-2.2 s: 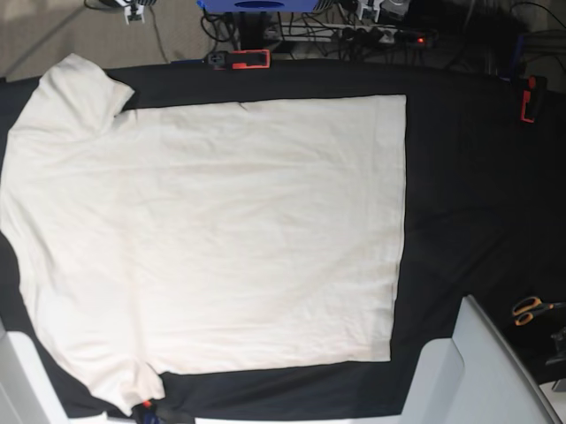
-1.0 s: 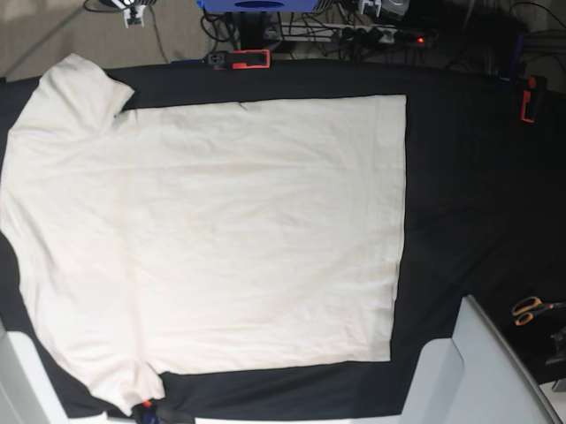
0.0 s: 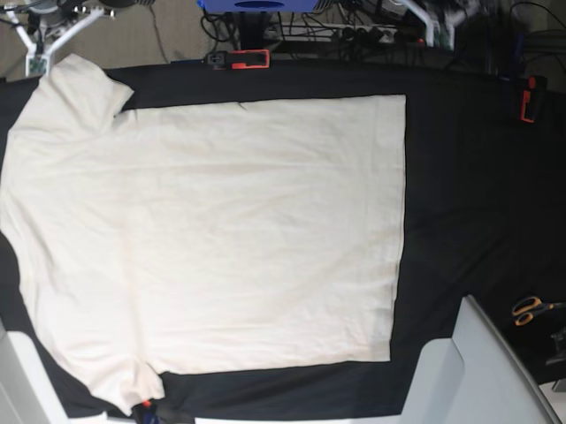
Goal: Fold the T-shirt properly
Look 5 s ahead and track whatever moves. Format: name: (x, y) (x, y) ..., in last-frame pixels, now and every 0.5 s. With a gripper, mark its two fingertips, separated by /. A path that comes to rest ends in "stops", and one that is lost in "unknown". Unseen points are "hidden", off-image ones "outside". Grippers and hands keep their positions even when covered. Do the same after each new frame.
robot's left gripper: (422, 37)/(422, 37) (435, 93)/(435, 93) (435, 101)/(435, 101) (465, 102)/(465, 102) (468, 101)/(468, 101) (461, 97)/(461, 97) (464, 94)/(444, 101) (434, 98)/(416, 105) (422, 93)/(406, 100) (419, 103)/(402, 110) (390, 121)/(374, 127)
robot's right gripper: (58, 41)/(58, 41) (47, 130)/(34, 128) (25, 123)/(8, 113) (35, 117)/(23, 103) (35, 113)/(24, 99) (50, 113)/(37, 101) (52, 105)/(52, 104) stops

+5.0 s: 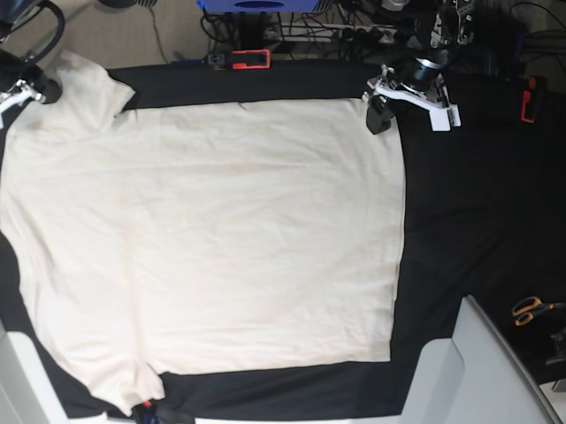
white T-shirt: (196, 231) (196, 231) (196, 235) (195, 238) (200, 257) (202, 269) (202, 274) (203, 278) (203, 280) stops
robot's left gripper: (390, 121)/(374, 127) (380, 118)/(379, 118) (380, 120)/(379, 120) (376, 158)/(375, 158) (386, 184)/(384, 184) (384, 201)/(383, 202) (388, 214)/(387, 215) (389, 231)/(388, 231) (390, 235)/(389, 236) (394, 243)/(393, 244) (385, 248)/(384, 248)
robot's right gripper: (53, 103)/(52, 103) (53, 103)/(53, 103) (49, 113)/(49, 113) (32, 159)/(32, 159) (25, 199)/(25, 199) (44, 230)/(44, 230) (43, 248)/(43, 248) (40, 259)/(40, 259) (45, 274)/(44, 274) (45, 277)/(45, 277) (51, 278)/(50, 278)

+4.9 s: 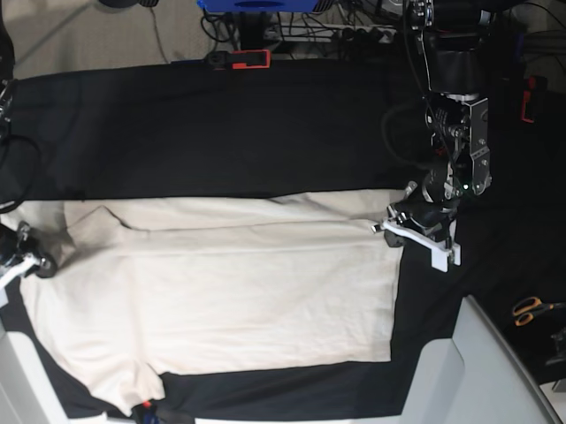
robot's left gripper: (392, 243)/(391, 243) (378, 258)/(377, 258) (383, 249)/(382, 249) (385, 252)/(384, 253) (416, 267)/(408, 269) (430, 203)/(423, 206) (429, 170)/(421, 172) (426, 159)/(419, 161) (425, 160)/(417, 162) (401, 174)/(393, 178) (409, 173)/(396, 178)
robot's right gripper: (51, 278)/(50, 278) (50, 279)/(50, 279) (64, 285)/(64, 285) (63, 292)/(63, 292) (60, 311)/(41, 302) outside (8, 211)/(12, 189) (12, 228)/(14, 209) (19, 214)/(19, 213) stops

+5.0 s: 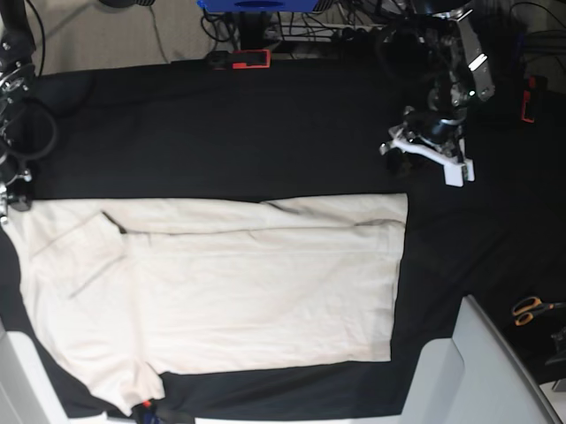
white T-shirt: (204, 284) (204, 284) (204, 284) (204, 284) (204, 284) (204, 281) (205, 266) (207, 240) (209, 215) (212, 198) (216, 186)
robot's left gripper: (408, 172)/(395, 177) (426, 174)/(414, 186) (414, 196)/(401, 209) (394, 209)/(381, 222) (391, 212)/(390, 213) (385, 199)/(384, 200) (397, 192)/(396, 193) (406, 151)/(405, 152) (413, 132)/(412, 132) (418, 106)/(416, 107) (430, 110)/(429, 110)
robot's right gripper: (19, 211)/(19, 210) (20, 211)/(20, 210) (19, 211)/(19, 210) (20, 211)/(20, 210) (20, 211)/(20, 210) (13, 210)/(13, 210) (12, 192)/(12, 192) (9, 168)/(9, 167) (13, 130)/(12, 129) (19, 113)/(19, 113) (19, 107)/(18, 107)

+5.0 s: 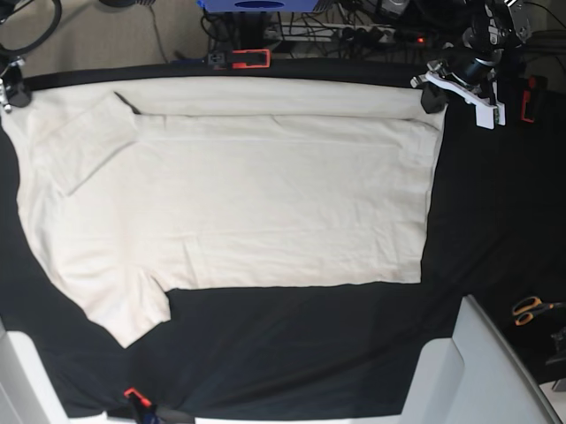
robot's left gripper: (430, 110)/(429, 110) (430, 95)/(428, 95) (471, 69)/(458, 74) (533, 109)/(521, 115) (499, 160)/(483, 161) (498, 160)/(482, 161) (498, 160)/(482, 161) (496, 160)/(480, 161) (496, 160)/(480, 161) (496, 160)/(480, 161) (479, 157)/(463, 158)
robot's right gripper: (19, 107)/(18, 107) (20, 111)/(18, 100) (22, 99)/(18, 82) outside (17, 249)/(5, 237) (35, 237)/(19, 228) (35, 231)/(34, 231) (37, 231)/(36, 230) (37, 224)/(36, 224) (50, 218)/(49, 218) (45, 188)/(43, 188)

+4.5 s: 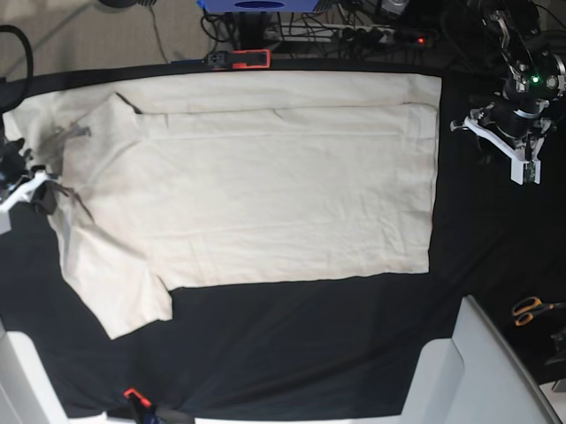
robot's left gripper: (496, 160)/(480, 161) (476, 158)/(461, 158) (475, 160)/(459, 160) (475, 161)/(459, 161) (479, 163)/(463, 163) (479, 163)/(463, 162) (479, 164)/(463, 164) (479, 164)/(463, 164) (475, 210)/(460, 211) (445, 253)/(426, 257) (442, 231)/(424, 235)
robot's right gripper: (50, 217)/(48, 217) (46, 186)/(45, 185) (41, 215)/(19, 211) (78, 241)/(55, 238) (79, 233)/(57, 228) (59, 232)/(43, 230) (66, 238)/(48, 236) (70, 230)/(60, 229) (67, 229)/(65, 229) stops

